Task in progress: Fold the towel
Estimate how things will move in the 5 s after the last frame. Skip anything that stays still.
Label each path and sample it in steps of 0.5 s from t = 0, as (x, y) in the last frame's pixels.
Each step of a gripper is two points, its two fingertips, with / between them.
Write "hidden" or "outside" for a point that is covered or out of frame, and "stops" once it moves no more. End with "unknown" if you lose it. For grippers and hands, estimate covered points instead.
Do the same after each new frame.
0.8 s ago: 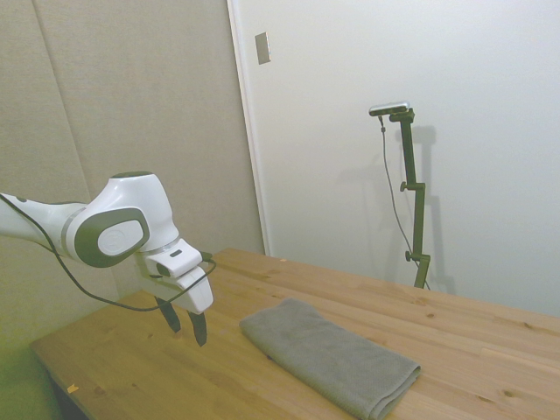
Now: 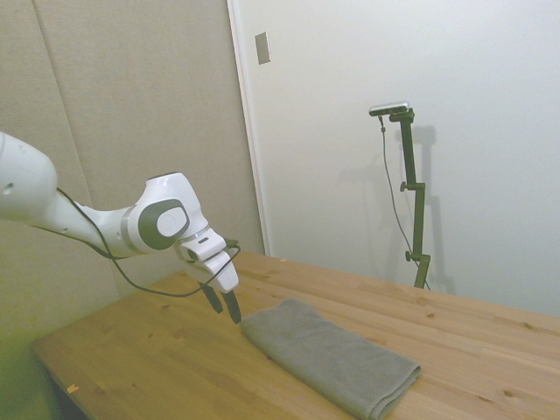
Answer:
gray towel: (329, 355) (329, 355) (329, 355) (329, 355) (330, 356) (334, 359) (339, 361) (342, 360) (344, 359) (351, 363) (359, 369)
gripper: (236, 321)/(219, 311) (259, 315)/(249, 312) (272, 314)/(259, 315) (275, 318)/(260, 319) (277, 321)/(261, 323) (279, 324)/(263, 327) (277, 330)/(266, 332) (275, 323)/(274, 323) (286, 311)/(286, 311) (303, 315)/(303, 315) (321, 335)/(321, 335)

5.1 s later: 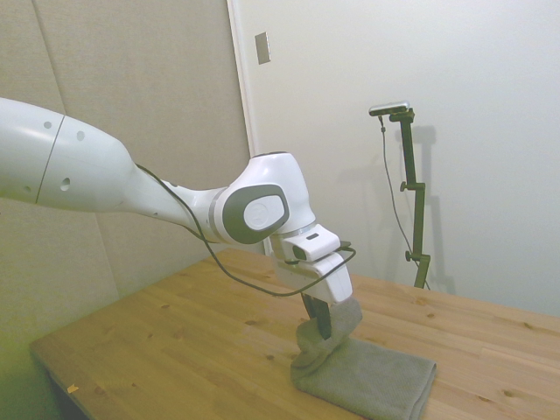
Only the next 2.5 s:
gray towel: (361, 370) (370, 362) (377, 365) (387, 375) (394, 379) (395, 379)
gripper: (324, 336)/(324, 336) (334, 307)/(334, 307) (348, 313)/(348, 313) (365, 341)/(365, 341) (386, 364)/(386, 364) (394, 364)/(388, 358)

